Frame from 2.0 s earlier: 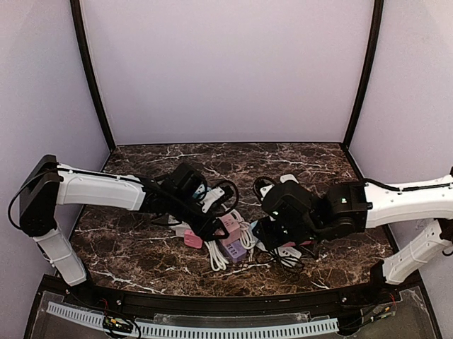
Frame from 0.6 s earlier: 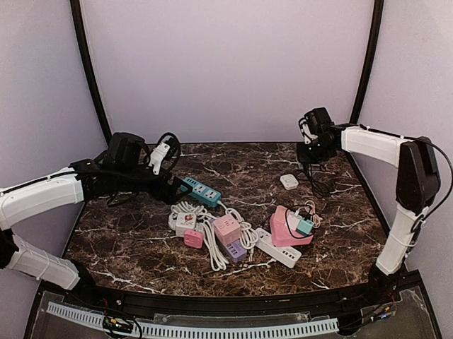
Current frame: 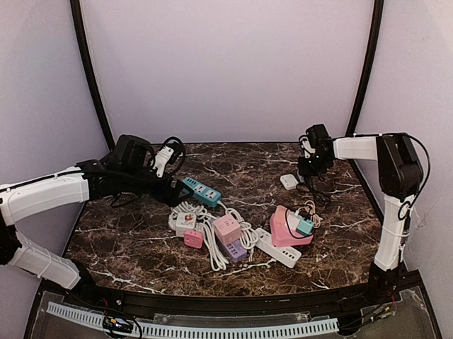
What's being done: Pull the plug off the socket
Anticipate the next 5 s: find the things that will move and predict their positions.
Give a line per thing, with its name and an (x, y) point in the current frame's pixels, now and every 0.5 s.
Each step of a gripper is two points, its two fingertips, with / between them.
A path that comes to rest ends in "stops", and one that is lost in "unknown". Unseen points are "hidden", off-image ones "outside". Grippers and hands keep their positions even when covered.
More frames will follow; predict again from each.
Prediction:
robot's left gripper: (173, 180)/(193, 192) (174, 181)/(194, 194) (175, 182)/(194, 194) (178, 187)/(197, 199) (178, 188)/(197, 199) (179, 188)/(197, 199) (180, 189)/(198, 200) (180, 191)/(199, 201) (181, 192)/(199, 202) (182, 195)/(200, 205) (183, 197)/(200, 207)
robot's right gripper: (300, 173)/(305, 172) (293, 173)/(311, 172) (296, 151)/(316, 149) (257, 174)/(280, 165) (224, 227)/(251, 213) (216, 238)/(242, 224) (220, 236)/(241, 227) (224, 232)/(239, 227) (225, 231)/(240, 227) (223, 234)/(239, 227) (230, 231)/(246, 227)

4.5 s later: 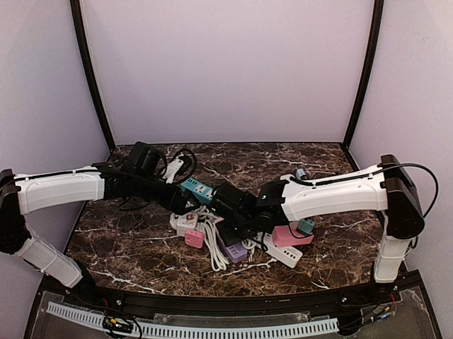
light pink cube adapter: (229, 230) (232, 228) (234, 227) (237, 225) (239, 226) stops
purple power strip: (231, 243) (234, 243) (236, 242) stops
teal power strip: (201, 191) (203, 192) (204, 193) (207, 193) (209, 194) stops
white power strip: (278, 248) (281, 248) (284, 249) stops
coiled white cord: (245, 231) (248, 231) (251, 232) (254, 231) (256, 232) stops
robot's left gripper: (182, 195)/(200, 205) (183, 197)/(200, 207) (184, 199)/(202, 208) (198, 203)/(211, 210) (225, 211)/(231, 214) (215, 209)/(223, 212) (217, 206)/(223, 207) (227, 215)/(230, 216) (228, 217)/(230, 218) stops
robot's right gripper: (223, 234)/(239, 227) (231, 231)/(247, 227) (229, 232)/(246, 225) (233, 230)/(249, 224) (234, 231)/(250, 225) (234, 230)/(250, 224) (234, 230)/(250, 224) (234, 230)/(250, 224) (234, 230)/(250, 226) stops

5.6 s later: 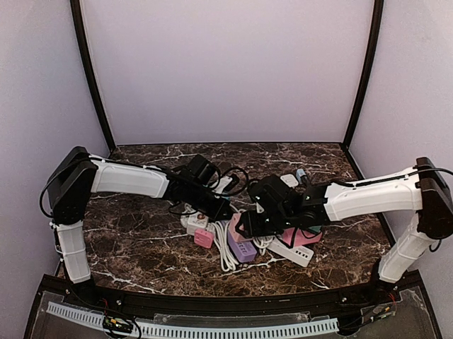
light pink cube adapter: (241, 227) (243, 228) (244, 226) (245, 225) (246, 225) (248, 222) (246, 223) (246, 222) (251, 219) stops
purple power strip: (240, 242) (242, 244) (242, 243) (242, 241) (244, 240) (245, 238) (245, 238) (246, 238) (247, 235) (249, 237) (252, 237)
coiled white cord: (259, 233) (261, 234) (261, 234) (262, 234) (264, 233) (265, 232) (265, 232) (265, 232) (266, 232) stops
robot's right gripper: (239, 228)/(254, 227) (240, 232)/(256, 228) (242, 225)/(257, 225) (243, 227)/(258, 226) (244, 227)/(260, 224) (247, 220)/(261, 221) (242, 227)/(256, 222) (242, 222)/(258, 218) (248, 216)/(263, 218) (249, 219)/(263, 217) (250, 222)/(265, 216)

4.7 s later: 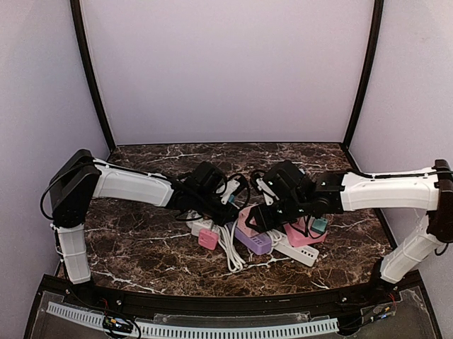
light pink cube adapter: (251, 221) (255, 219) (259, 217) (257, 219) (251, 222) (245, 217) (261, 195) (281, 175) (283, 170) stops
purple power strip: (251, 238) (252, 236) (254, 234) (253, 237) (250, 240) (248, 243) stops
robot's left gripper: (237, 220)/(237, 220) (237, 220)/(237, 220) (237, 220)/(237, 220) (232, 218)/(236, 221) (215, 199)/(225, 206) (213, 198)/(223, 206) (206, 189)/(218, 198) (194, 180)/(211, 189) (198, 186)/(214, 193) (199, 191)/(215, 197) (200, 194)/(216, 200)
robot's right gripper: (248, 223)/(263, 217) (251, 220)/(267, 217) (258, 212)/(273, 215) (254, 220)/(268, 216) (245, 224)/(261, 220) (240, 219)/(256, 212) (247, 201)/(264, 197) (277, 173)/(292, 172) (279, 169)/(292, 171) (275, 169)/(288, 172) (274, 167)/(293, 172)

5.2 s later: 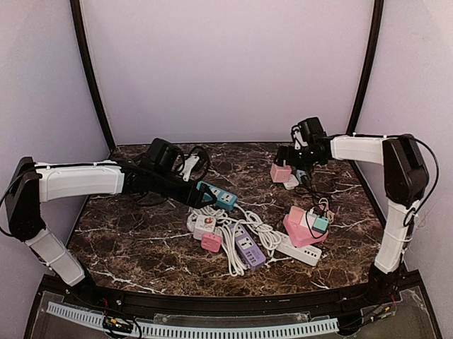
small pink plug: (211, 242) (211, 242) (211, 242) (211, 242) (210, 243) (205, 246) stops
robot's left gripper: (200, 194)/(216, 200) (200, 194)/(216, 200) (196, 192)/(213, 201) (190, 198)/(207, 206) (189, 197)/(206, 204) (183, 200)/(200, 208) (185, 194)/(202, 202) (185, 211)/(203, 217) (196, 215)/(215, 223) (195, 217)/(217, 227) (197, 219)/(216, 228)
robot's right gripper: (275, 161)/(296, 166) (282, 145)/(304, 149) (250, 203)/(272, 197) (203, 240)/(225, 229) (195, 247)/(217, 238) (186, 254)/(207, 245) (191, 245)/(215, 231) (213, 222)/(239, 210) (243, 214)/(270, 207) (248, 218)/(274, 212) (251, 218)/(277, 213)

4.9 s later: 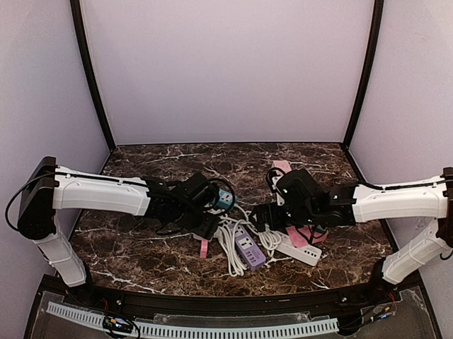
purple power strip: (247, 246) (246, 247) (252, 256) (256, 260) (257, 261) stops
small pink plug: (204, 247) (196, 247) (200, 248) (210, 252) (213, 253) (213, 253) (208, 251) (207, 248) (206, 247) (205, 246) (206, 243)
white cube socket: (204, 230) (200, 230) (207, 232) (216, 234) (217, 234) (216, 234) (215, 232) stops
teal power strip: (217, 196) (217, 196) (226, 201) (232, 202) hidden hidden hidden hidden hidden hidden hidden
white power strip: (296, 249) (296, 249) (303, 251) (309, 252) (310, 252) stops
long white cord bundle: (231, 251) (224, 254) (225, 259) (232, 263) (234, 264) (234, 264) (228, 266) stops
coiled white cord: (265, 234) (263, 235) (272, 245) (279, 251) (280, 251) stops
robot's left gripper: (197, 219)/(216, 228) (195, 219)/(211, 227) (199, 221)/(213, 229) (213, 217)/(231, 229) (189, 210)/(211, 221) (173, 223)/(196, 230) (177, 229)/(197, 236) (186, 237)/(205, 245) (192, 241)/(212, 251) (190, 238)/(205, 245) (197, 238)/(210, 246)
robot's right gripper: (250, 218)/(277, 212) (254, 216)/(280, 211) (255, 219)/(280, 213) (250, 223)/(274, 215) (229, 232)/(253, 218) (207, 235)/(229, 222) (208, 237)/(222, 227) (210, 235)/(225, 226) stops

